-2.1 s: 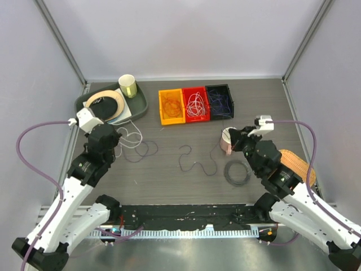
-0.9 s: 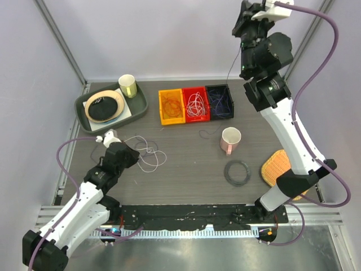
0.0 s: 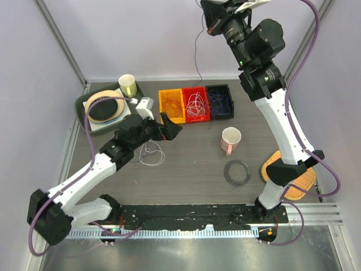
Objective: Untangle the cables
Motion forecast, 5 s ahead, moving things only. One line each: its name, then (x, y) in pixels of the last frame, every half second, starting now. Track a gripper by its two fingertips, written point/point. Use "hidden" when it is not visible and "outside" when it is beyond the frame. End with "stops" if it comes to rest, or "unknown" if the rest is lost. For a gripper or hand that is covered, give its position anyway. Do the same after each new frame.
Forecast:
purple cable: (198, 44) (193, 63) (190, 85) (171, 145) (171, 155) (174, 158) (185, 160) (190, 160) (192, 158) (194, 161) (195, 165)
white cable: (146, 153) (146, 153) (146, 153) (146, 153) (139, 152) (135, 150) (134, 149) stops
robot's left gripper: (165, 126)/(181, 126) (185, 108)/(198, 106) (173, 124)/(173, 124) (162, 136)/(162, 136) (163, 149)/(163, 149) (168, 155)/(168, 155) (169, 159)/(169, 159) (172, 163)/(172, 163) (178, 168)/(179, 168) (185, 168)/(185, 168) (187, 170)/(188, 170)
robot's right gripper: (202, 1)/(202, 1) (175, 26)/(175, 25) (202, 50)/(202, 50) (175, 153)/(175, 153) (175, 157)/(175, 156) (180, 165)/(184, 159) (182, 162)/(196, 151) (186, 160)/(204, 156) (196, 169)/(213, 171) (189, 160)/(202, 168) (197, 152)/(206, 163)

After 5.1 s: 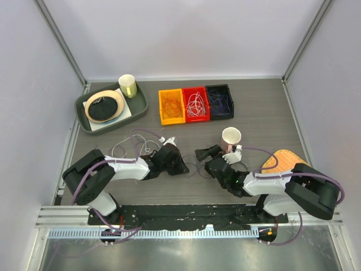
purple cable: (196, 166) (194, 163) (193, 159) (189, 157) (183, 152) (207, 104) (230, 56) (230, 57) (228, 62) (224, 74) (219, 89)
robot's left gripper: (188, 170)/(188, 170) (186, 170)/(186, 170) (179, 172)/(185, 172) (171, 173)/(187, 174) (160, 169)/(175, 170) (149, 168)/(167, 166) (151, 165)/(169, 162) (149, 162)/(167, 158) stops
robot's right gripper: (197, 151)/(206, 162) (189, 158)/(196, 162) (193, 162)/(193, 162) (194, 162)/(195, 163) (190, 127)/(191, 127) (217, 68)/(217, 68) (232, 39)/(232, 39) (234, 36)/(235, 36) (242, 22)/(243, 22) (226, 52)/(227, 52) (219, 72)/(219, 72)

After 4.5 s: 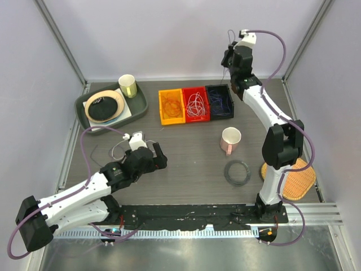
purple cable: (224, 75) (219, 89) (218, 93) (218, 97) (219, 100) stops
robot's left gripper: (147, 162)/(166, 158) (147, 163)/(165, 158) (146, 164)/(164, 159) (145, 164)/(164, 159) (145, 164)/(164, 160) (146, 164)/(164, 159) (146, 164)/(164, 160) (146, 164)/(164, 159) (138, 160)/(155, 151) (147, 148)/(162, 140) (157, 142)/(158, 142)
robot's right gripper: (226, 52)/(226, 52) (219, 72)/(219, 72) (219, 77)/(219, 77) (220, 95)/(220, 95) (220, 99)/(221, 99) (220, 94)/(224, 96) (221, 87)/(227, 90) (212, 84)/(230, 86) (204, 107)/(220, 105) (188, 159)/(199, 149) (190, 162)/(200, 152)

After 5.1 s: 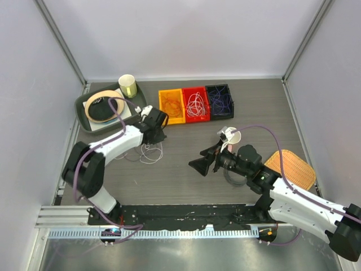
white cable: (142, 150) (148, 142) (149, 144) (151, 146) (150, 145) (180, 138) (186, 135) (189, 125) (191, 115) (204, 96) (209, 85)
purple cable: (130, 151) (135, 152) (135, 155) (135, 157) (139, 158) (155, 159) (167, 159) (172, 157) (176, 155) (170, 157) (165, 159)
robot's left gripper: (160, 139)/(161, 139) (166, 127)/(166, 127) (173, 130)/(173, 130) (172, 132)/(172, 132) (166, 130)/(166, 130) (149, 138)/(163, 131) (147, 160)/(163, 154) (160, 157)/(175, 152) (171, 157)/(181, 156) (169, 158)/(169, 158) (157, 163)/(157, 162)
robot's right gripper: (190, 162)/(200, 152) (179, 177)/(189, 160) (165, 174)/(175, 154) (157, 163)/(168, 146) (164, 150)/(165, 150) (188, 133)/(188, 133) (194, 118)/(195, 118) (188, 95)/(188, 95) (190, 92)/(190, 92) (207, 75)/(208, 75) (213, 60)/(213, 60)

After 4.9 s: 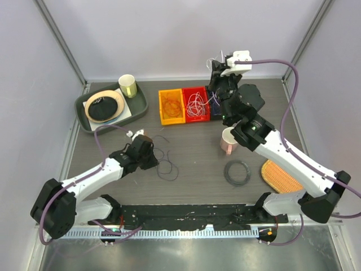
white cable: (212, 84) (193, 93) (195, 95) (191, 96) (188, 97) (191, 98) (196, 99) (195, 101) stops
robot's right gripper: (215, 61)/(216, 61) (200, 62)/(201, 62) (207, 59)/(207, 59) (198, 62)/(198, 62) (198, 71)/(198, 71) (217, 74)/(217, 74) (204, 72)/(204, 72) (195, 73)/(195, 73) (199, 84)/(199, 84) (197, 100)/(197, 100) (192, 98)/(197, 99)

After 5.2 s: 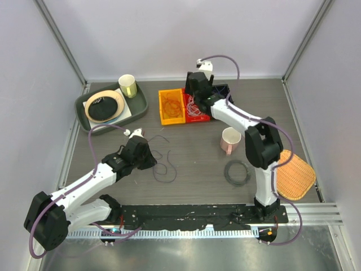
purple cable: (163, 160) (164, 161) (171, 161) (180, 158) (179, 159) (181, 158) (186, 157) (196, 139) (216, 91) (224, 83) (231, 76)
robot's left gripper: (155, 161)/(156, 161) (158, 160)/(158, 160) (172, 141)/(172, 141) (176, 135)/(176, 135) (178, 140)/(179, 140) (179, 145)/(179, 145) (174, 147)/(178, 145) (147, 147)/(163, 140) (133, 157)/(151, 149) (131, 158)/(150, 151) (131, 158)/(150, 152)
robot's right gripper: (190, 86)/(203, 87) (200, 119)/(218, 115) (193, 168)/(201, 152) (179, 175)/(187, 157) (174, 153)/(187, 139) (172, 145)/(185, 131) (178, 138)/(178, 138) (196, 113)/(196, 112) (220, 67)/(220, 67) (230, 52)/(231, 52) (251, 47)/(252, 47)

